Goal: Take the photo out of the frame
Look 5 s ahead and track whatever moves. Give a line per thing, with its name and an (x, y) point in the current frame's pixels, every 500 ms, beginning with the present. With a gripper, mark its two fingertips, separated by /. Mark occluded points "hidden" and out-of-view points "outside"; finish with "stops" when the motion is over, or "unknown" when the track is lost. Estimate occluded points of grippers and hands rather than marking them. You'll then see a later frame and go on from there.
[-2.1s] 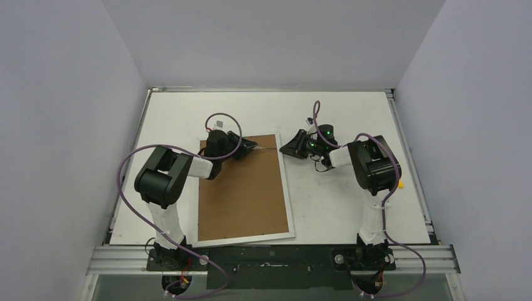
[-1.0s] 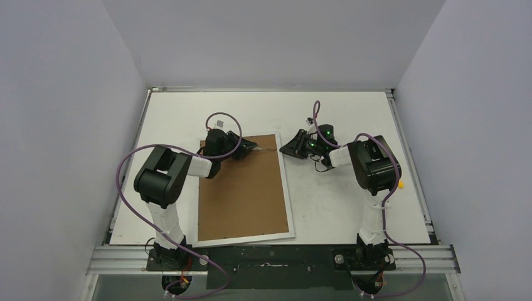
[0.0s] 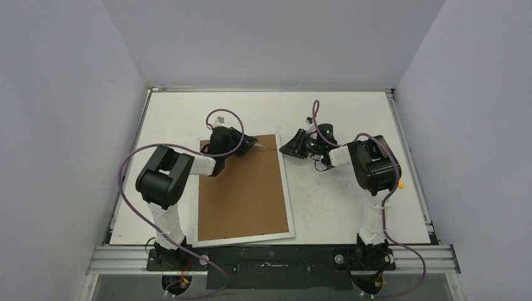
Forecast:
white picture frame with brown backing: (241, 187) (241, 187) (242, 185) (242, 185) (242, 185) (242, 185) (242, 185) (242, 185) (245, 183) (259, 170) (266, 170)
thin clear-handled screwdriver: (258, 145) (260, 144) (263, 141) (267, 140) (269, 140) (264, 142) (231, 144) (210, 171) (208, 173) (212, 174) (207, 174)
robot's left gripper: (256, 142)/(257, 140) (258, 140)/(260, 139) (262, 137)/(264, 135) (265, 135)/(268, 134) (269, 133)/(272, 132) (268, 139)/(272, 138) (227, 142)/(230, 141) (207, 165)/(210, 164) (204, 167)/(207, 165) (210, 167)/(213, 166) (207, 171)/(210, 170)
robot's right gripper: (279, 150)/(282, 151) (280, 149)/(282, 151) (280, 149)/(283, 150) (280, 149)/(283, 150) (280, 149)/(283, 150) (277, 149)/(284, 151) (278, 136)/(291, 132) (259, 136)/(269, 122) (267, 133)/(271, 128) (316, 137)/(319, 136) (308, 171)/(318, 172)

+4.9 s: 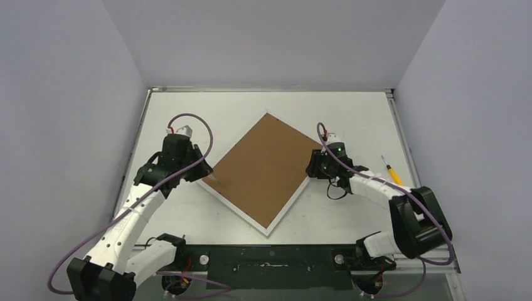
white picture frame with brown backing: (266, 170) (266, 170) (266, 170) (256, 168) (252, 167) (248, 165) (247, 166) (254, 176) (246, 187) stops
thin clear-handled screwdriver: (209, 175) (195, 173) (182, 172) (177, 171) (183, 172) (190, 172) (196, 172) (214, 174) (255, 177) (270, 187) (275, 193)
robot's left gripper: (208, 171)/(211, 170) (194, 169)/(197, 167) (177, 168)/(180, 165) (172, 167)/(175, 165) (173, 169)/(176, 167) (187, 171)/(190, 169) (191, 169)/(194, 167) (210, 170)/(213, 168) (254, 172)/(257, 171) (270, 182)/(272, 181) (272, 188)/(274, 187)
robot's right gripper: (307, 170)/(315, 170) (260, 188)/(273, 174) (246, 232)/(255, 219) (231, 222)/(235, 217) (227, 163)/(244, 155) (294, 131)/(312, 131) (289, 137)/(295, 136) (307, 165)/(312, 166) (304, 179)/(316, 181) (300, 200)/(305, 201) (300, 201)/(304, 202)

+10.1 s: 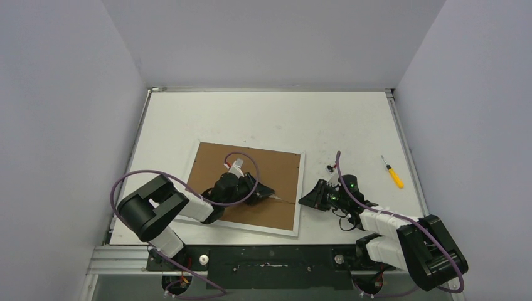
thin clear-handled screwdriver: (274, 196) (274, 195) (275, 194) (275, 194) (276, 194) (278, 193) (282, 195) (285, 197) (288, 200) (273, 173) (269, 169)
robot's left gripper: (272, 192)/(274, 191) (273, 191)/(275, 189) (274, 188)/(275, 187) (273, 188)/(275, 187) (274, 188)/(276, 186) (278, 185)/(281, 184) (286, 185)/(289, 184) (294, 198)/(299, 199) (290, 204)/(295, 204) (271, 169)/(274, 169) (268, 169)/(270, 168)
robot's right gripper: (299, 201)/(301, 202) (299, 201)/(301, 202) (297, 201)/(299, 202) (296, 201)/(298, 202) (296, 201)/(298, 202) (296, 201)/(298, 202) (296, 201)/(298, 202) (296, 201)/(298, 201) (297, 200)/(298, 201) (300, 175)/(306, 177) (303, 171)/(308, 173)

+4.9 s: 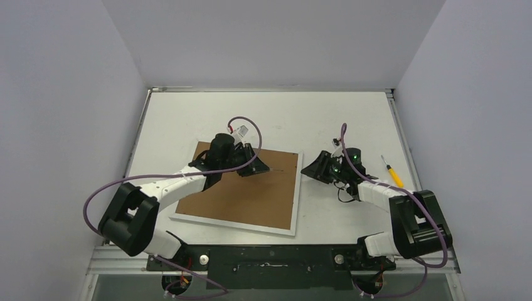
thin clear-handled screwdriver: (268, 170) (272, 166) (273, 163) (276, 162) (278, 161) (278, 161) (279, 160) (280, 158) (283, 156) (287, 154) (288, 152)
robot's left gripper: (267, 169)/(269, 168) (273, 166)/(275, 165) (273, 162)/(275, 161) (276, 162)/(277, 161) (277, 161)/(278, 160) (277, 161)/(279, 160) (278, 161)/(279, 159) (279, 158)/(281, 157) (283, 157)/(285, 155) (287, 155)/(290, 155) (288, 155)/(291, 154)
robot's right gripper: (302, 171)/(308, 173) (301, 172)/(305, 174) (299, 169)/(302, 171) (299, 169)/(301, 170) (299, 167)/(300, 168) (298, 167)/(300, 168) (298, 167)/(299, 168) (298, 166)/(299, 167) stops

